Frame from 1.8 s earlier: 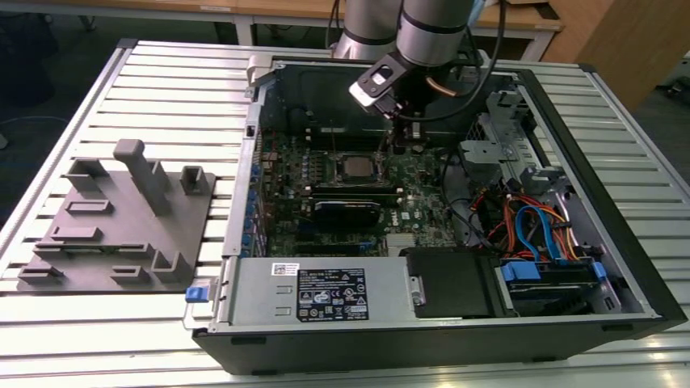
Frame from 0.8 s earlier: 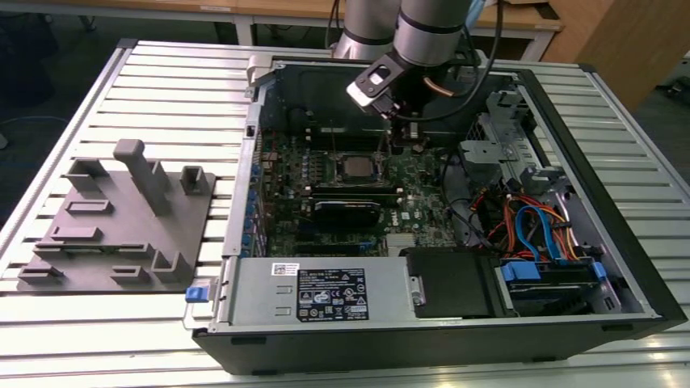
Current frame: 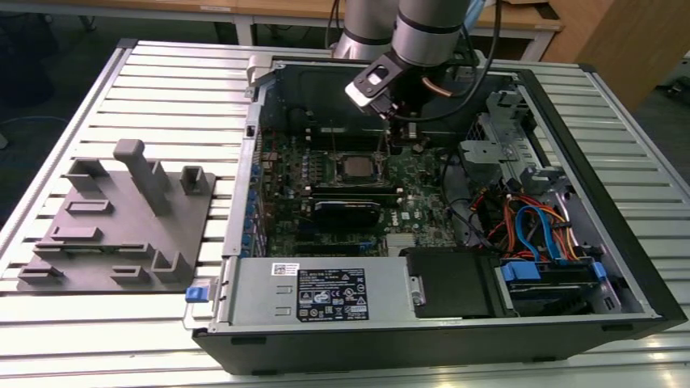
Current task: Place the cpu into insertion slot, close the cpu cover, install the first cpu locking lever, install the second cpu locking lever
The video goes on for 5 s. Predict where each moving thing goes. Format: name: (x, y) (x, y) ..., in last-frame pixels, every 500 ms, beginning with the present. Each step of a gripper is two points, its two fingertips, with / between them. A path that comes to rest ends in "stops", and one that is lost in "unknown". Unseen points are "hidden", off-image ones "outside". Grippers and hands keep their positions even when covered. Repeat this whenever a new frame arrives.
metal cpu cover: (380, 152) (378, 152) (376, 153) (372, 155) (361, 164) stops
gripper: (392, 161)/(392, 161) (391, 161)/(391, 161) (390, 161)/(390, 161) (390, 161)/(390, 161) (389, 161)/(389, 161) (387, 162)/(387, 162) (385, 164)/(385, 163) (381, 164)/(381, 164) (377, 165)/(377, 164) (372, 165)/(372, 164) (369, 165)/(369, 165)

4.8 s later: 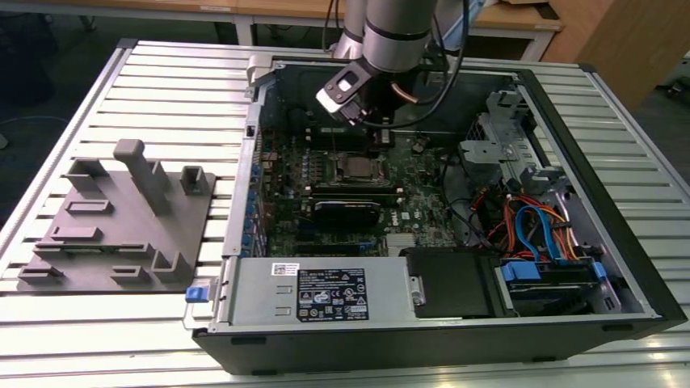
gripper: (370, 165)/(370, 165) (368, 166)/(368, 165) (365, 166)/(365, 165) (361, 166)/(361, 166) (357, 167)/(357, 167) (357, 167)/(357, 167) (355, 168)/(355, 168) (351, 169)/(351, 169) (349, 171)/(349, 171) stops

